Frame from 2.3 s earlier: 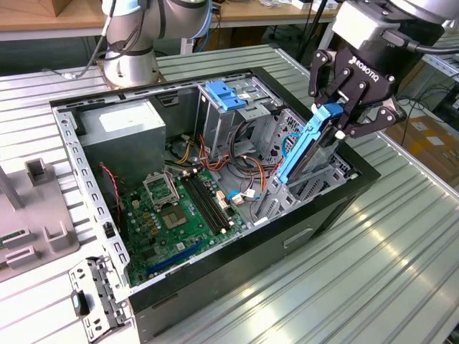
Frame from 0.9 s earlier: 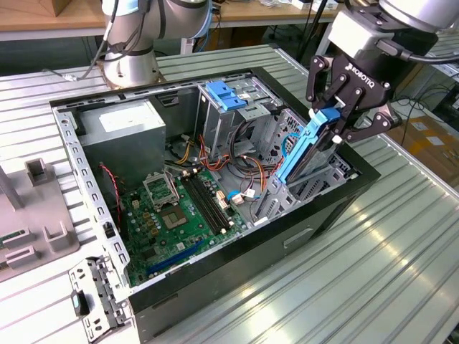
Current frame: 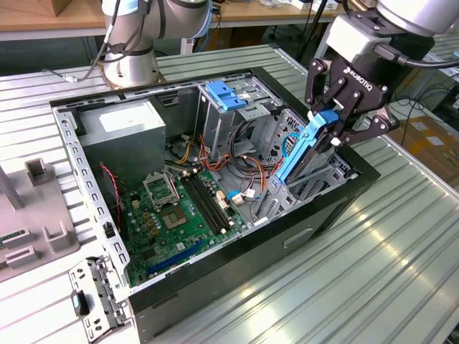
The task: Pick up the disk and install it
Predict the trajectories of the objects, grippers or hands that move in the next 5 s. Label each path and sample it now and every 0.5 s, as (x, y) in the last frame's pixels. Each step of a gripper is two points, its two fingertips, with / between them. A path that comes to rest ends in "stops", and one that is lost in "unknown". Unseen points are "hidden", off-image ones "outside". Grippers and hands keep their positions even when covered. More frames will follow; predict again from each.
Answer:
hard disk in blue caddy: (316, 145) (316, 145) (315, 146) (314, 147) (314, 147) (306, 161) (300, 171) (297, 175) (295, 179) (293, 183) (291, 185)
gripper: (311, 135)/(323, 148) (310, 136)/(322, 149) (309, 137)/(321, 150) (309, 139)/(320, 152) (308, 140)/(320, 153) (308, 140)/(320, 153) (306, 139)/(321, 155) (306, 139)/(321, 155) (309, 143)/(317, 152) (313, 147)/(313, 147) (313, 147)/(313, 148)

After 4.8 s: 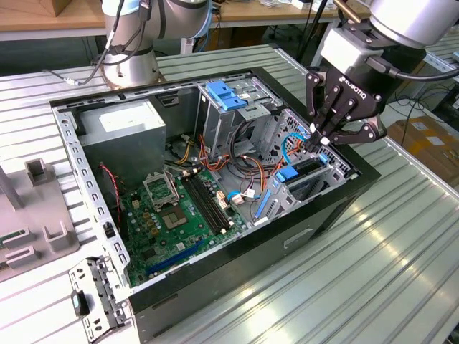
gripper: (313, 147)/(313, 147) (313, 147)/(313, 148) (314, 147)/(314, 147) (316, 146)/(317, 147) (319, 145)/(319, 146) (320, 146)/(321, 146) (321, 146)/(322, 146) (323, 146)/(323, 146) (326, 146)/(327, 146) (330, 145)/(330, 145) (333, 144)/(333, 144)

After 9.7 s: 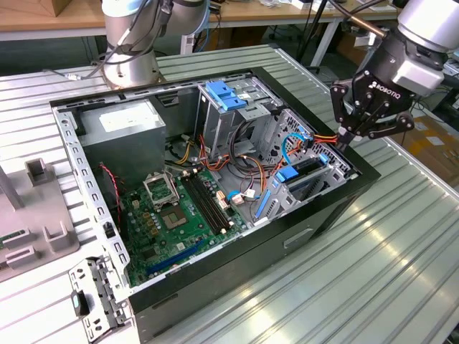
gripper: (341, 144)/(341, 145) (341, 145)/(342, 145) (342, 146)/(343, 146) (343, 146)/(343, 146) (343, 146)/(343, 146) (337, 145)/(348, 148) (336, 144)/(351, 148) (338, 143)/(353, 147) (339, 142)/(354, 146) stops

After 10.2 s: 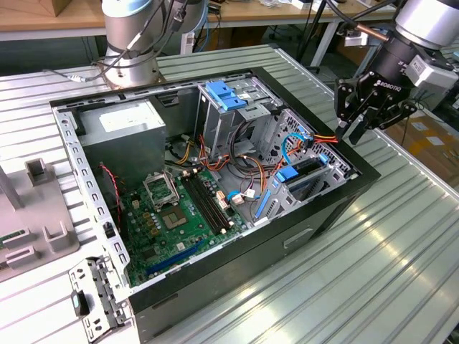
gripper: (339, 135)/(353, 139) (337, 135)/(351, 138) (336, 135)/(349, 138) (335, 136)/(349, 139) (335, 136)/(348, 139) (335, 136)/(348, 139) (337, 137)/(346, 139) (340, 138)/(344, 138) stops

